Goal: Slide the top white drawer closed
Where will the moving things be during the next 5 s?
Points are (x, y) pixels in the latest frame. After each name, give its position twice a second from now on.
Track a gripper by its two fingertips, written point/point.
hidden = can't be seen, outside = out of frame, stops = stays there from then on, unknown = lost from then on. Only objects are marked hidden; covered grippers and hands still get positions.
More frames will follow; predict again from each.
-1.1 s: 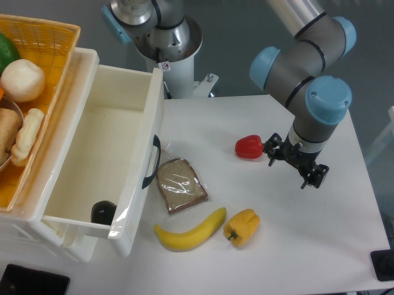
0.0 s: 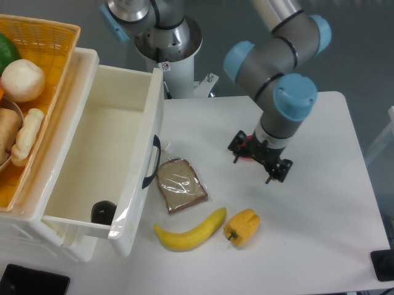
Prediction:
white drawer with black handle: (108, 155) (108, 155) (108, 155) (108, 155) (93, 153) (78, 151) (62, 149) (54, 147) stops
gripper: (265, 179)/(235, 160) (221, 181)/(209, 177) (175, 163)/(175, 162) (163, 161)/(162, 161) (155, 156)/(155, 156) (141, 156)/(140, 155) (117, 154)/(116, 153) (109, 154)/(109, 153) (151, 169)/(118, 150) (222, 182)/(187, 164) (282, 181)/(251, 160)

